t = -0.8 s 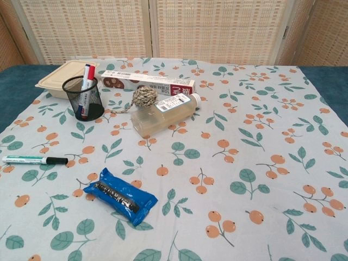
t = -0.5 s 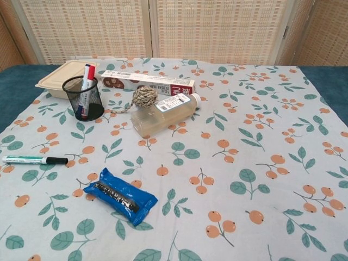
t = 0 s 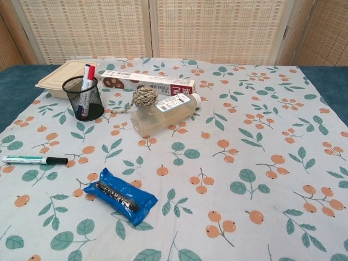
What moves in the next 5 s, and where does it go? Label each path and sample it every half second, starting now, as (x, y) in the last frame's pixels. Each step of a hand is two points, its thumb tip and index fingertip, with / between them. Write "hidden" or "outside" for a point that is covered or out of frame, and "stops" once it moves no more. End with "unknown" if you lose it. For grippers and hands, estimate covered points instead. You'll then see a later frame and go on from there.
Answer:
green and white marker with black cap: (35, 160) (35, 160) (35, 160) (35, 160) (35, 160) (35, 160) (35, 160) (34, 162) (32, 154) (25, 94) (37, 40)
five-fingered robot hand: outside outside outside (38, 145)/(54, 126) (40, 155)/(53, 137) (41, 165)/(52, 150) (44, 169)/(52, 159) (46, 167)/(50, 162) (43, 156)/(47, 150) (24, 86)/(28, 81) (27, 23)/(31, 19)

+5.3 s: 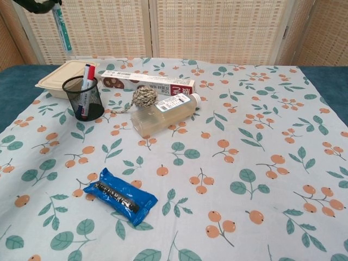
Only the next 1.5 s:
green and white marker with black cap: (62, 25) (75, 55) (86, 92) (85, 95)
five-fingered robot hand: (52, 3)/(57, 0) (70, 42)/(71, 38) (72, 59)/(84, 25) outside

